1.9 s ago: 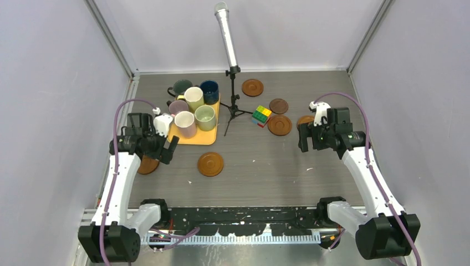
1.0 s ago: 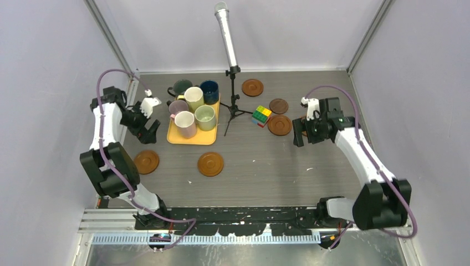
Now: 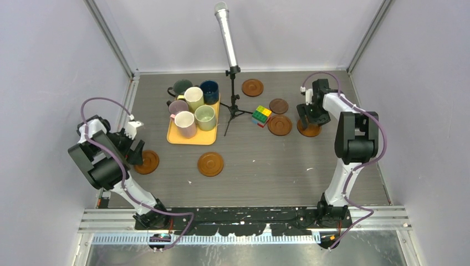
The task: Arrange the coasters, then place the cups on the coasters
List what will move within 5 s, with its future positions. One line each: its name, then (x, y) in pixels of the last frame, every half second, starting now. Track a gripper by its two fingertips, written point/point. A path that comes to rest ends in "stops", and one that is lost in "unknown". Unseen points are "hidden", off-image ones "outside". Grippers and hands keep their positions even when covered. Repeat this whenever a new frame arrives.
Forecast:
brown wooden coaster: (146, 162) (148, 162) (165, 170) (167, 172) (161, 168) stops
brown wooden coaster: (211, 164) (211, 164) (211, 164) (211, 164) (211, 164) (211, 164) (211, 164) hidden hidden (192, 168) (192, 168)
brown wooden coaster: (309, 126) (306, 133) (295, 145) (275, 158) (264, 164) (259, 166) (258, 166) (254, 168) (249, 170) stops
robot's left gripper: (131, 154)/(143, 163) (137, 160)/(145, 167) (157, 163)/(161, 170) (158, 160)/(163, 167) (143, 155)/(150, 162) (178, 149)/(184, 167) (209, 158)/(211, 176) (205, 164)/(206, 177) (191, 169)/(191, 181) (190, 170)/(191, 188) (185, 159)/(191, 179)
robot's right gripper: (304, 129)/(319, 126) (306, 140)/(318, 137) (301, 151)/(308, 148) (282, 160)/(287, 156) (263, 157)/(266, 154) (255, 157)/(261, 151) (270, 164)/(276, 159) (261, 165)/(266, 162) (250, 161)/(253, 158) (247, 163)/(255, 154) (267, 177)/(273, 164)

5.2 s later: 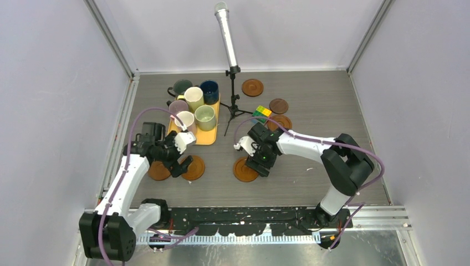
brown wooden coaster: (246, 169) (232, 164) stops
brown wooden coaster: (279, 125) (279, 125) (279, 125) (279, 125) (279, 125) (280, 136) (277, 152) (267, 159) stops
robot's right gripper: (262, 175)/(267, 163) (245, 170)/(249, 158) (254, 154)/(261, 145) (283, 125)/(293, 122) (281, 125)/(291, 122) (284, 130)/(291, 127) (274, 153)/(279, 149) (269, 156)/(273, 151) (265, 158)/(275, 149) (270, 102)/(286, 97) (261, 89)/(276, 86)

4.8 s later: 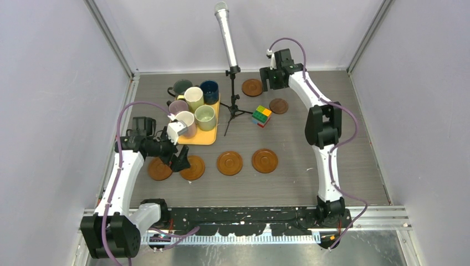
brown wooden coaster: (253, 87) (253, 87) (255, 88) (269, 91) (301, 111) (306, 150) (297, 153) (297, 161) stops
robot's right gripper: (263, 91)/(278, 87) (255, 89)/(270, 86) (253, 89)/(267, 86) (272, 90)/(282, 89) (308, 110)/(316, 110) (313, 151)/(319, 149) (303, 156)/(308, 154) (308, 166)/(312, 163) (302, 147)/(311, 143) (299, 158)/(310, 152) (300, 160)/(310, 154)

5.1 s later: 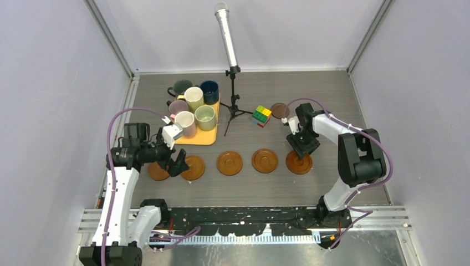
robot's right gripper: (300, 159)/(309, 153) (301, 157)/(309, 152) (299, 155)/(309, 149) (296, 145)/(306, 139) (296, 150)/(305, 145) (298, 155)/(306, 150) (299, 155)/(307, 151) (296, 141)/(303, 139) (297, 147)/(303, 145) (292, 127)/(300, 124) (282, 108)/(291, 107)

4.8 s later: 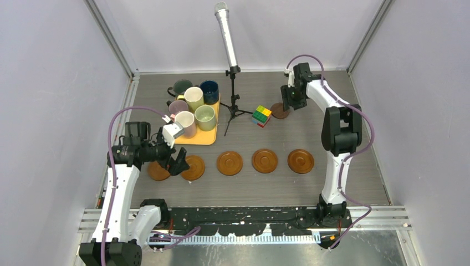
small dark brown coaster: (280, 110) (280, 110) (312, 131) (328, 153) (333, 164) stops
robot's left gripper: (176, 151)/(189, 166) (175, 151)/(189, 166) (175, 151)/(189, 166) (175, 151)/(188, 166) (174, 150)/(188, 164) (169, 138)/(184, 150) (160, 121)/(169, 136) (166, 113)/(168, 130) (170, 113)/(172, 130) (174, 119)/(174, 132) (174, 125)/(177, 135)
robot's right gripper: (284, 111)/(293, 109) (285, 108)/(292, 107) (319, 131)/(326, 130) (338, 159)/(345, 159) (342, 165)/(349, 165) (335, 136)/(348, 135) (307, 143)/(318, 141) (302, 144)/(311, 143) (299, 144)/(308, 145) stops

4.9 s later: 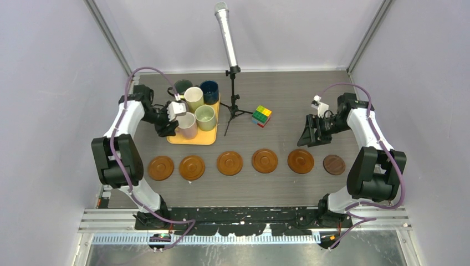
pale pink mug: (187, 125) (185, 125) (174, 122) (158, 131) (153, 152) (154, 157) stops
robot's left gripper: (174, 124)/(176, 134) (175, 130)/(179, 137) (172, 132)/(174, 134) (148, 140)/(150, 142) (143, 160)/(145, 163) (145, 167)/(147, 169) (145, 167)/(146, 169) (145, 167)/(147, 169) (142, 164)/(152, 179) (130, 144)/(141, 161) (164, 112)/(170, 131)

